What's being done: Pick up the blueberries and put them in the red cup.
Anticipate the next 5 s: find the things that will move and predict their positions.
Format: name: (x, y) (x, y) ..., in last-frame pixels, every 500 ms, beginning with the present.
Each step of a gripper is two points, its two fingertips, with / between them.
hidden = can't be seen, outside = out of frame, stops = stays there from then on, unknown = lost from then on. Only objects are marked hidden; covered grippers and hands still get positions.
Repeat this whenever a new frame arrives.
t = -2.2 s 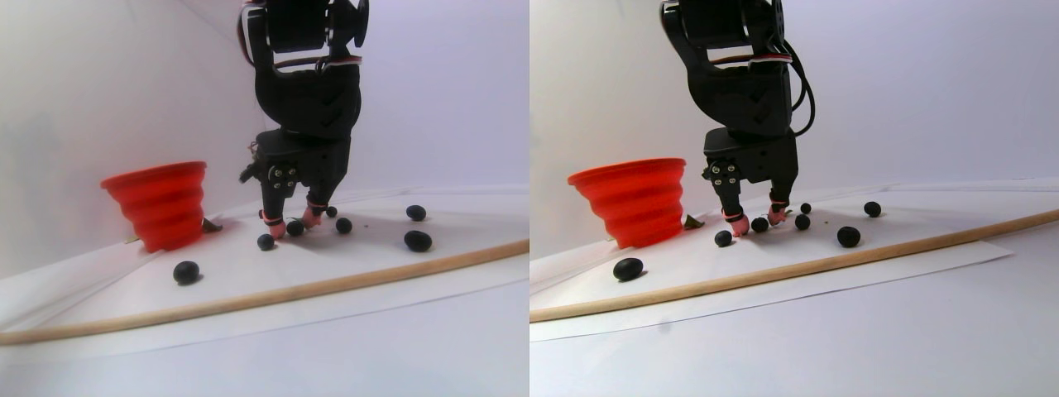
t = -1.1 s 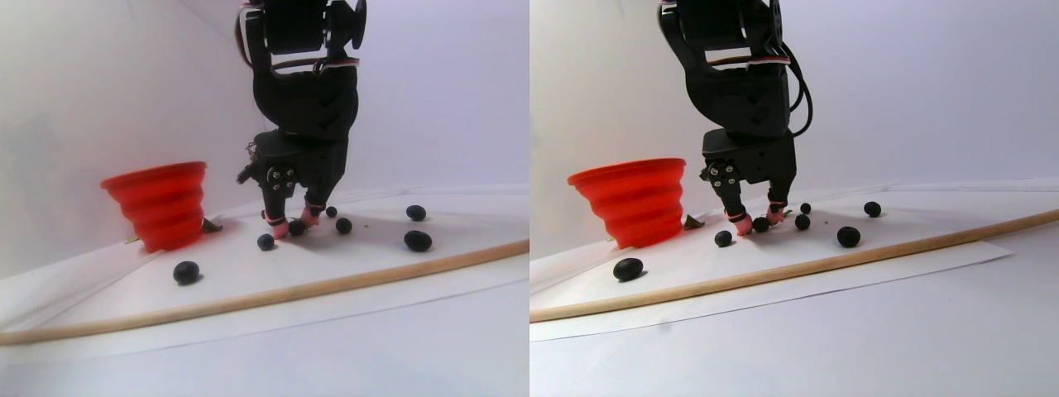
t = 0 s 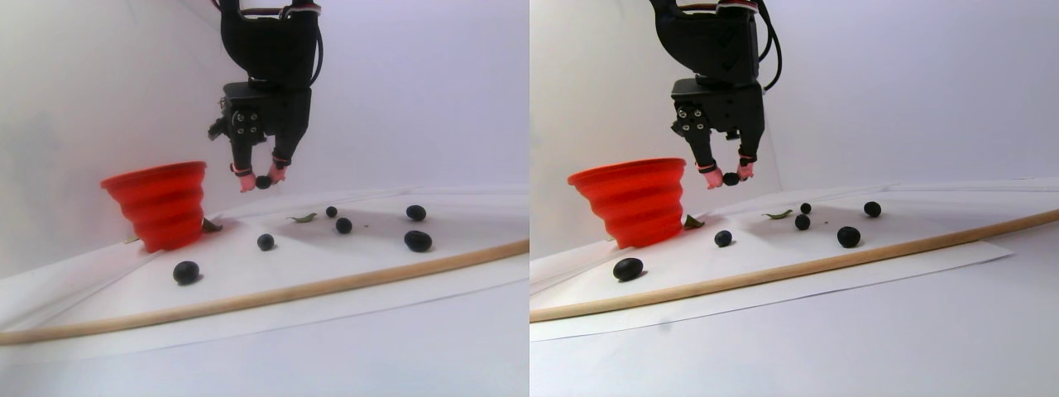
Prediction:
dark blueberry: (263, 182) (241, 166) (219, 154) (198, 154) (179, 151) (167, 141) (156, 134) hidden hidden hidden hidden
black gripper with pink fingertips: (250, 189)/(276, 180) (228, 172)/(254, 166) (206, 159)/(233, 154) (183, 159)/(213, 154) (164, 156)/(195, 150) (151, 146)/(182, 141) (139, 140)/(170, 137) (137, 145)/(172, 142) (161, 142)/(194, 138) (182, 141)/(215, 136) (204, 147)/(237, 141)

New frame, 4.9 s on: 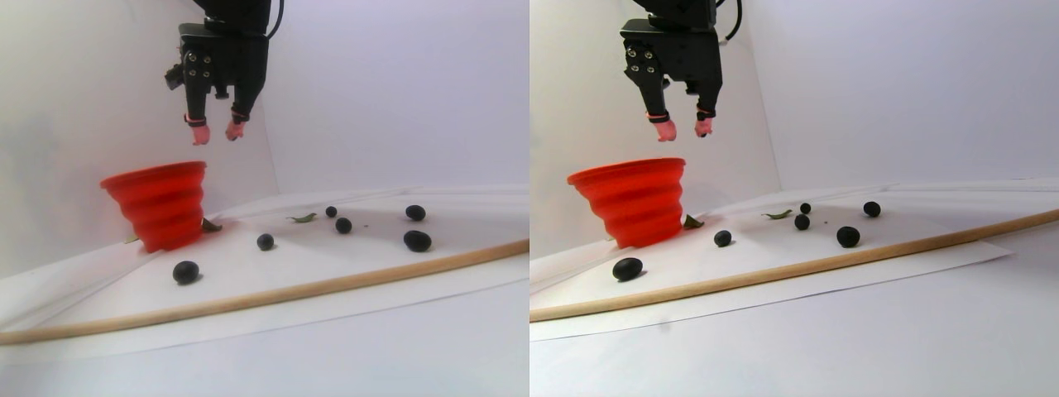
black gripper with pink fingertips: (202, 144)/(235, 139) (212, 157)/(247, 150) (225, 167)/(260, 159) (235, 179)/(270, 169) (238, 207)/(275, 197) (235, 230)/(275, 218) (240, 233)/(278, 222) (242, 243)/(278, 230) (243, 251)/(280, 237) stops

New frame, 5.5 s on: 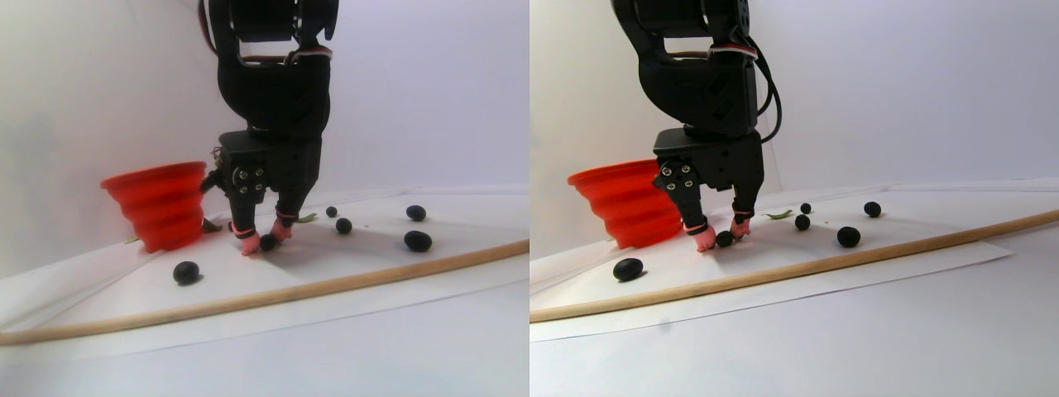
dark blueberry: (268, 241) (268, 232) (257, 210) (246, 188) (233, 167) (212, 156) (194, 151) (181, 148) (172, 147) (164, 146) hidden
black gripper with pink fingertips: (252, 253)/(281, 237) (252, 241)/(281, 228) (241, 218)/(271, 207) (230, 195)/(260, 186) (218, 173)/(248, 165) (197, 161)/(227, 156) (179, 156)/(208, 151) (166, 153)/(196, 148) (157, 152)/(186, 147) (149, 151)/(179, 146) (148, 153)/(181, 148)

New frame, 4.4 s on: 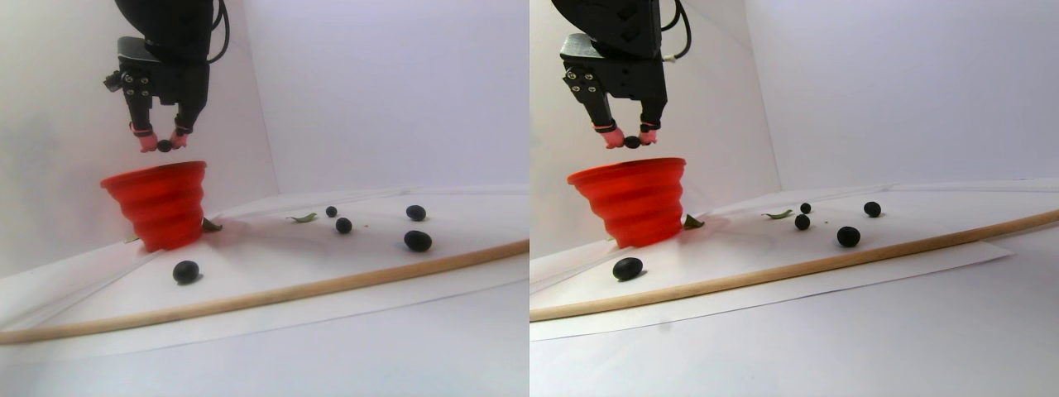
black gripper with pink fingertips: (149, 151)/(179, 146) (148, 152)/(181, 147) (151, 151)/(186, 146) (172, 140)/(205, 136) (197, 146)/(229, 141) (219, 151)/(250, 145) (240, 158)/(272, 151) (262, 166)/(295, 158) (281, 174)/(314, 165) (296, 182)/(329, 174) (309, 192)/(343, 183)

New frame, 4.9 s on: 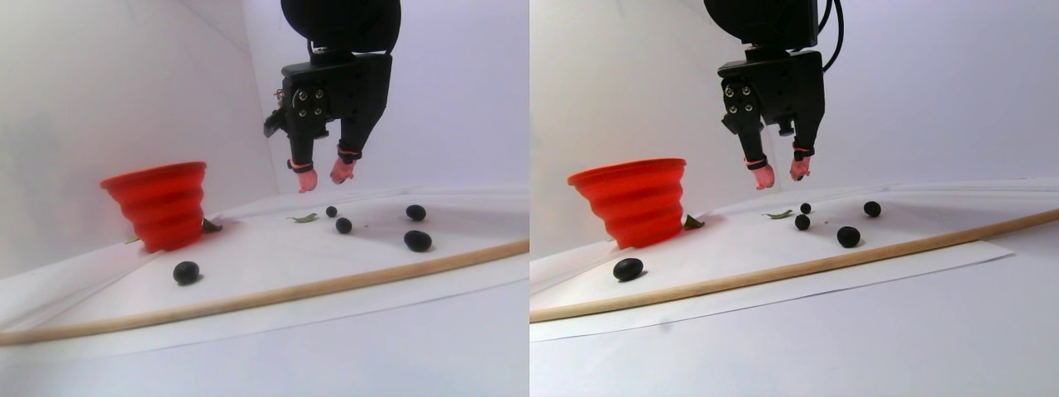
dark blueberry: (342, 225) (342, 225) (342, 225) (342, 225) (342, 225) (342, 225) (344, 225) (341, 224) (323, 213) (298, 195) (271, 176)
black gripper with pink fingertips: (308, 189)/(341, 180) (315, 203)/(349, 193) (320, 218)/(357, 207) (321, 223)/(357, 213) (323, 227)/(358, 216) (325, 231)/(359, 220) (328, 233)/(359, 222) (326, 233)/(353, 221) (309, 221)/(336, 208) (285, 201)/(311, 190) (257, 183)/(284, 174)

